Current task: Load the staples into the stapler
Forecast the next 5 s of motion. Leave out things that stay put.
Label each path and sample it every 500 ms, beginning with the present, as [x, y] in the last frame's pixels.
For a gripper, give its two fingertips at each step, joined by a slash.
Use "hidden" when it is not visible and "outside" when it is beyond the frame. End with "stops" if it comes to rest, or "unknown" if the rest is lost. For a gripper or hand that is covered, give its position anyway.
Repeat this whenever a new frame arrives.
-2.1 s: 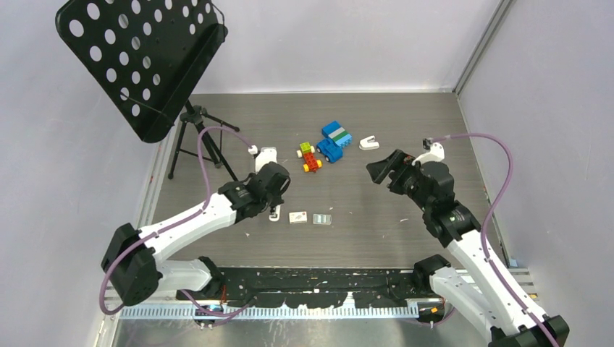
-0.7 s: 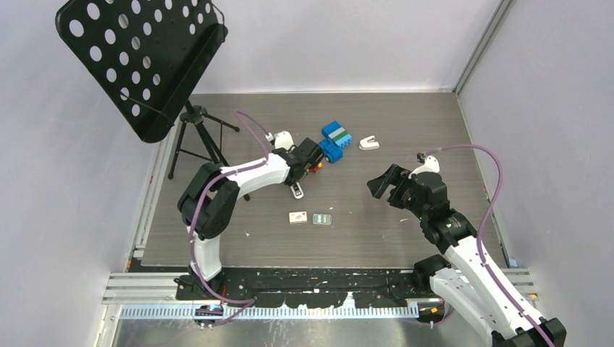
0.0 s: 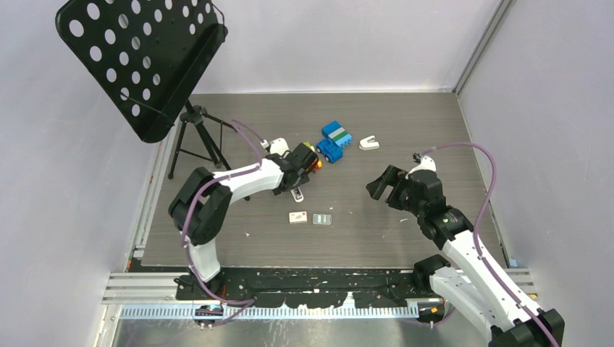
small white stapler: [369, 143] [369, 143] [369, 143] [369, 144] [368, 145] [366, 169] [364, 190] [363, 197] [358, 196] [351, 194] [347, 196]
robot's left gripper: [280, 187]/[298, 179] [265, 176]/[293, 168] [249, 162]/[280, 169] [250, 168]/[279, 182] [251, 168]/[279, 183] [252, 169]/[280, 184] [253, 170]/[280, 185] [253, 171]/[281, 185] [264, 177]/[290, 191] [313, 192]/[333, 196] [332, 195]/[347, 197]
robot's right gripper: [369, 186]/[390, 194] [369, 170]/[392, 179] [380, 145]/[396, 159] [373, 142]/[383, 155] [371, 142]/[374, 147] [371, 165]/[374, 167] [365, 193]/[369, 194] [366, 196]/[370, 197] [362, 193]/[366, 193] [353, 188]/[357, 187] [348, 188]/[352, 187]

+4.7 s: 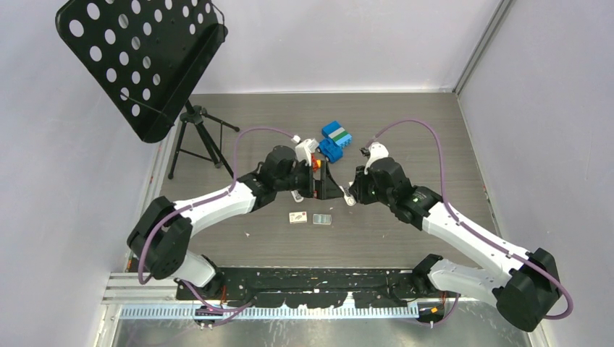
small white stapler: [348, 196] [347, 196] [345, 198] [336, 207] [333, 218] [333, 224] [332, 222] [330, 213] [328, 205] [328, 201] [327, 210]
robot's left gripper: [326, 191]/[343, 194] [337, 196]/[346, 197] [339, 195]/[343, 197] [329, 197]/[332, 203] [331, 221]/[331, 228] [329, 219]/[330, 227] [328, 219]/[329, 227] [318, 205]/[320, 212] [314, 202]/[316, 208] [309, 200]/[317, 217] [304, 181]/[314, 210]
robot's right gripper: [351, 190]/[355, 189] [347, 191]/[350, 190] [346, 194]/[351, 192] [340, 202]/[349, 194] [334, 225]/[337, 210] [333, 230]/[334, 217] [333, 226]/[334, 219] [339, 212]/[341, 205] [341, 204]/[343, 197] [343, 195]/[345, 189] [337, 206]/[339, 199]

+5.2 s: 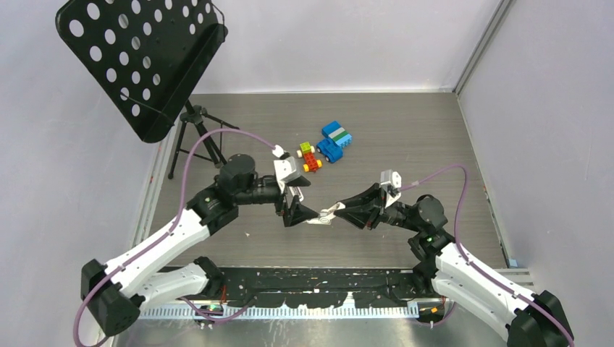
small white stapler: [326, 215] [328, 218] [329, 217] [328, 209] [322, 186] [319, 184] hidden hidden hidden hidden hidden
robot's left gripper: [310, 185]/[318, 214] [324, 204]/[324, 231] [327, 218]/[327, 227] [327, 213]/[328, 219] [317, 183]/[323, 186] [318, 179]/[324, 179] [317, 189]/[323, 188] [316, 191]/[322, 189] [316, 191]/[329, 187] [314, 198]/[335, 190] [321, 199]/[340, 191]
robot's right gripper: [335, 209]/[336, 203] [334, 215]/[334, 208] [334, 215]/[334, 208] [337, 209]/[342, 192] [375, 179]/[394, 176] [399, 182]/[419, 191] stops

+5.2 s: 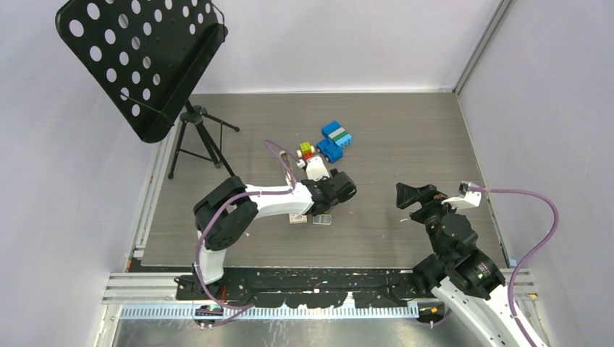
robot's left gripper: [320, 199]/[340, 191] [309, 191]/[336, 182] [277, 178]/[308, 180] [260, 160]/[292, 171] [240, 162]/[271, 170] [231, 178]/[262, 188] stops
robot's right gripper: [398, 184]/[419, 194] [386, 186]/[411, 197] [366, 190]/[391, 198] [350, 196]/[374, 202] [328, 203]/[339, 205] [316, 212]/[323, 213] stops

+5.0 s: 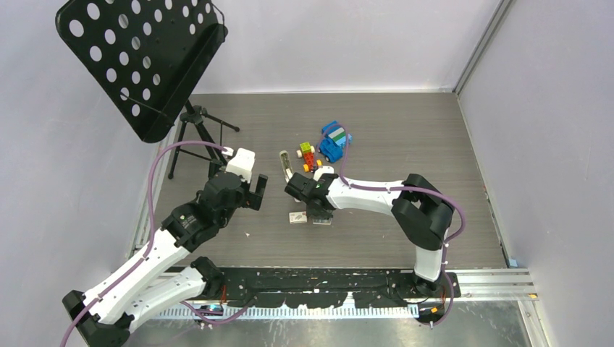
robot's right gripper: [317, 216]/[321, 216] [316, 216]/[321, 216] [317, 216]/[320, 216] [315, 208]/[318, 208] [326, 201]/[328, 199] [330, 191]/[332, 189] [323, 191]/[326, 189] stops

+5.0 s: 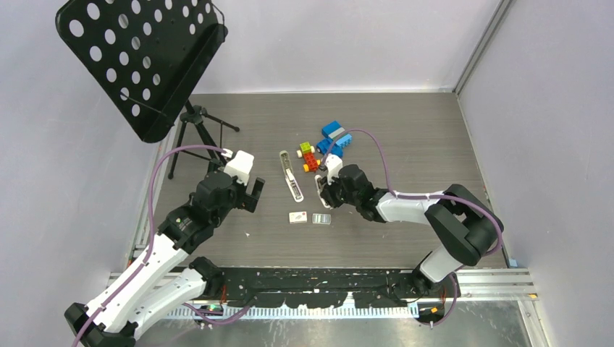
robot's left gripper: [227, 176]/[256, 189] [227, 176]/[256, 189] [227, 176]/[256, 189] [228, 176]/[256, 189] [228, 176]/[257, 189] [228, 176]/[257, 189] [229, 177]/[258, 189] [237, 179]/[265, 192] [262, 177]/[289, 183] [286, 171]/[311, 175] [300, 172]/[319, 173]

